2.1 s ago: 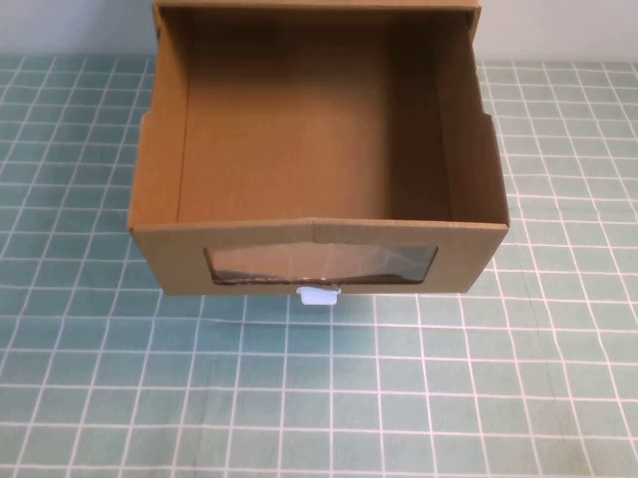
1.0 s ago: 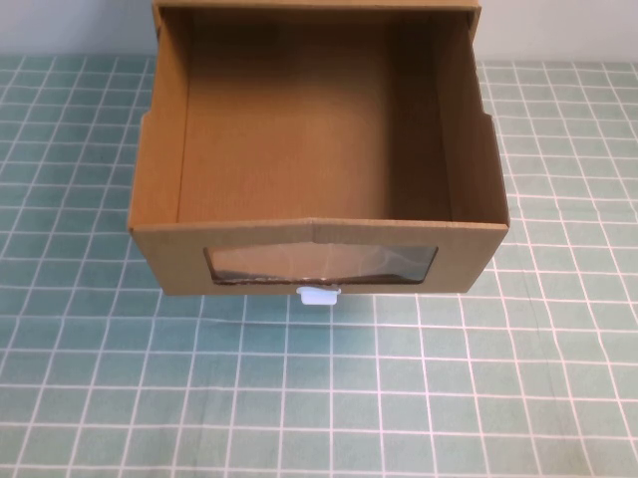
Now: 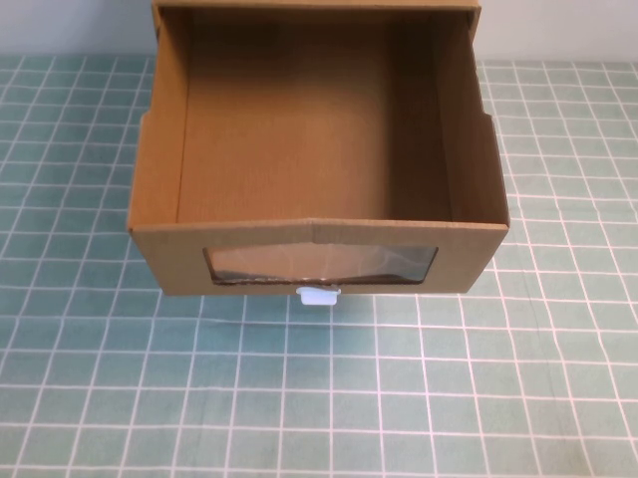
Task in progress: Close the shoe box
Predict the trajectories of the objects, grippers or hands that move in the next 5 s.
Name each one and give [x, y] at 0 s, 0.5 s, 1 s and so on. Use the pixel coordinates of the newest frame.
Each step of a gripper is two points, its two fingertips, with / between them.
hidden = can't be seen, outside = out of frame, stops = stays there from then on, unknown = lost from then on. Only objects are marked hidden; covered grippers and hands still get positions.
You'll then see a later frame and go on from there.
brown cardboard shoe box drawer with window: [318, 154] [318, 154] [318, 154] [318, 154] [318, 154] [318, 154] [318, 154] [318, 154] [317, 145] [316, 118] [316, 96]
left gripper: outside [30, 154]/[27, 181] outside outside outside outside [179, 1]/[171, 2] [181, 1]/[173, 2] [185, 1]/[177, 3] [213, 2]/[209, 5] [219, 2]/[216, 6]
right gripper: outside outside outside outside outside outside [623, 309]/[624, 328] [428, 294]/[433, 315] [314, 235]/[320, 258] [298, 122]/[302, 147] [302, 67]/[305, 91]

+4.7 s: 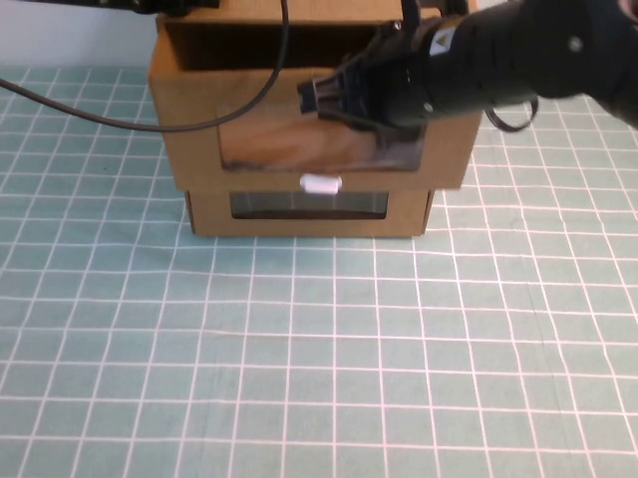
brown cardboard shoe box drawer with window: [316, 105] [315, 90] [315, 76] [315, 68] stops
right gripper: [298, 87]/[302, 111] [304, 54]/[307, 78] [321, 28]/[324, 50] [427, 71]/[430, 93] outside outside outside outside outside outside outside

